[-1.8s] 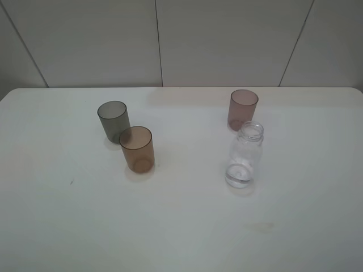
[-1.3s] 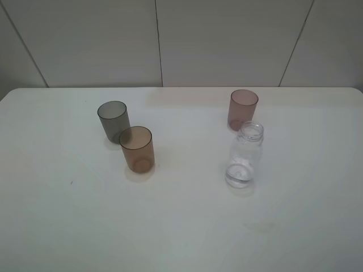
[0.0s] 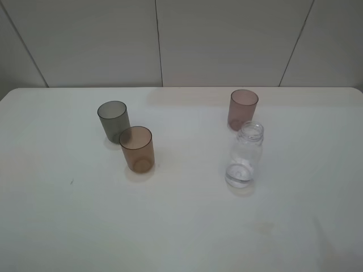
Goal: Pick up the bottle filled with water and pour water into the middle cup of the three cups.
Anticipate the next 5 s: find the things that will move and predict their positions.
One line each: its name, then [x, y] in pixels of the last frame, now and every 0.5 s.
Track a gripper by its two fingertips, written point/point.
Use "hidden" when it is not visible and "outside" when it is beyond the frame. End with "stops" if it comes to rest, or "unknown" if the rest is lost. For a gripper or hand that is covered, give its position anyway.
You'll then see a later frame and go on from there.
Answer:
black robot gripper: outside [281, 133]/[324, 114] [267, 141]/[311, 120] [252, 150]/[296, 131] [247, 156]/[289, 138] [241, 164]/[282, 144] [234, 180]/[273, 160] [234, 175]/[273, 155] [225, 164]/[264, 147] [219, 159]/[258, 145] [220, 155]/[253, 145]

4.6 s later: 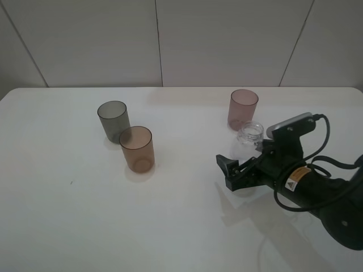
clear plastic bottle: [244, 155] [244, 154] [243, 138] [241, 123] [236, 112] [218, 115] [200, 117] [183, 118] [177, 110] [172, 110] [170, 110]
black robot gripper: [217, 158]/[257, 144] [221, 153]/[252, 144] [218, 139]/[249, 130] [215, 125]/[247, 115] [210, 116]/[240, 104] [195, 122]/[220, 105] [181, 129]/[200, 106] [170, 132]/[183, 105] [172, 126]/[176, 97] [170, 125]/[168, 95] [170, 125]/[164, 95]

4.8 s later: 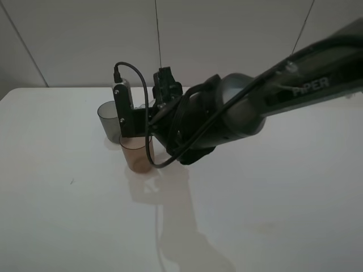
clear plastic bottle: [170, 110] [170, 109] [169, 106] [168, 100] [167, 99] [167, 100] [167, 99] [166, 99] [164, 94] [161, 90] [160, 90]
black robot gripper: [170, 125]/[164, 96] [170, 124]/[163, 94] [171, 121]/[160, 93] [171, 115]/[157, 87] [172, 114]/[155, 87] [172, 115]/[154, 89] [173, 114]/[153, 89] [173, 114]/[151, 90] [171, 109]/[148, 86] [170, 105]/[144, 85] [169, 104]/[142, 85]

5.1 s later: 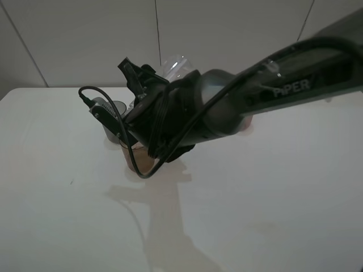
clear plastic bottle: [159, 90] [159, 92] [159, 90] [167, 92] [182, 104] [197, 117] [210, 121] [209, 132] [211, 138] stops
black robot gripper: [168, 104]/[142, 86] [168, 105]/[140, 88] [165, 104]/[143, 82] [163, 106]/[158, 78] [169, 116]/[177, 91] [174, 126]/[197, 105] [187, 125]/[215, 111] [186, 135]/[215, 122] [183, 139]/[220, 124] [180, 113]/[216, 94] [207, 91]/[240, 75]

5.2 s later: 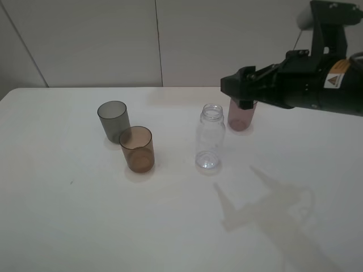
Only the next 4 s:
black robot gripper: [221, 85]/[253, 71] [284, 114]/[318, 91] outside outside outside outside outside outside outside

